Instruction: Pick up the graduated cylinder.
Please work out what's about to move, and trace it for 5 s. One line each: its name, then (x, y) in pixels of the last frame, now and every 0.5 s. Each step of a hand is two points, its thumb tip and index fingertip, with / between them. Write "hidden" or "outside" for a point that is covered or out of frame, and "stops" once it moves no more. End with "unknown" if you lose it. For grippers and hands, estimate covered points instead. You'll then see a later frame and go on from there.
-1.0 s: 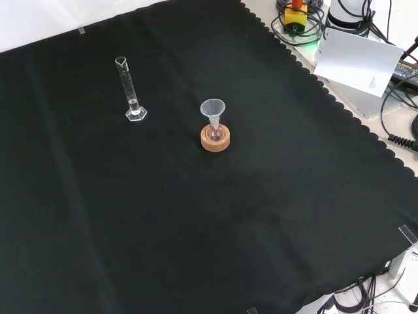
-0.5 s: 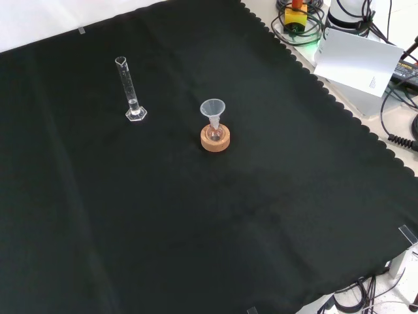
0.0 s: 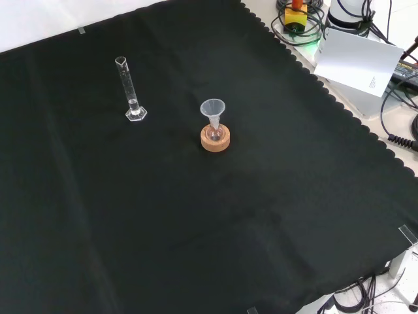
white and black robot hand: outside outside outside (152, 20)/(115, 11) (142, 22)/(106, 13) (136, 34)/(101, 26) (138, 55)/(103, 50) (145, 72)/(108, 68) (143, 79)/(107, 76) (142, 82)/(108, 79) (142, 85)/(111, 83)

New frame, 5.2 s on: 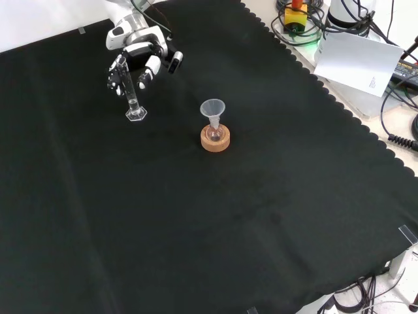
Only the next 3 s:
clear glass graduated cylinder: (129, 89) (129, 89) (129, 89) (129, 88) (130, 84) (134, 70) (147, 56)
white and black robot hand: (142, 86)/(112, 85) (140, 87)/(111, 87) (139, 89)/(110, 89) (136, 90)/(115, 91) (136, 86)/(118, 86) (140, 75)/(123, 74) (155, 62)/(137, 61)

